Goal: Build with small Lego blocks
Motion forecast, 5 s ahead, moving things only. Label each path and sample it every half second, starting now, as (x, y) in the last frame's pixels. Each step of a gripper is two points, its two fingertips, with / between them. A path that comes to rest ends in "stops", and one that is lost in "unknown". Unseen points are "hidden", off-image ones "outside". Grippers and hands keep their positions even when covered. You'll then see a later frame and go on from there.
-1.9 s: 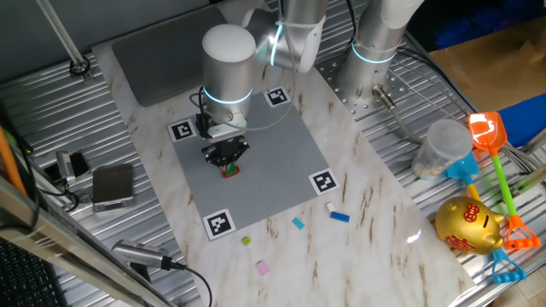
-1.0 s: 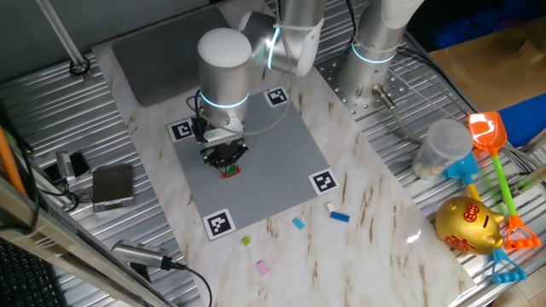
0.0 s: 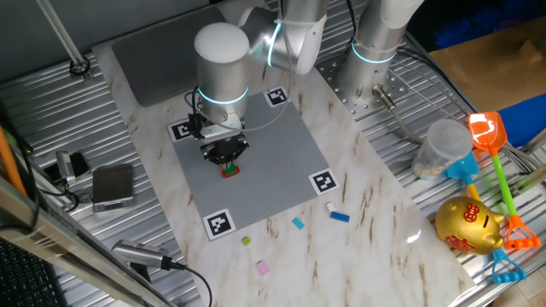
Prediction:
gripper: (226, 166)/(226, 166) (227, 166)/(227, 166) (230, 168)/(230, 168) (230, 169)/(230, 169) (229, 168)/(229, 168) (230, 169)/(230, 169) (231, 167)/(231, 167) (224, 168)/(224, 168) (200, 163)/(200, 163) (187, 148)/(187, 148) (185, 140)/(185, 140)

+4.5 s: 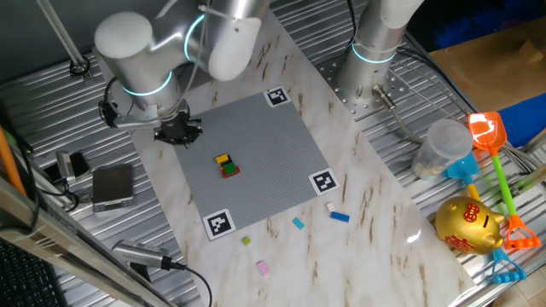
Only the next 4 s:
gripper: (188, 146)/(188, 146) (184, 139)/(184, 139) (182, 136)/(182, 136) (182, 135)/(182, 135) (183, 135)/(183, 135) (160, 132)/(160, 132) stops

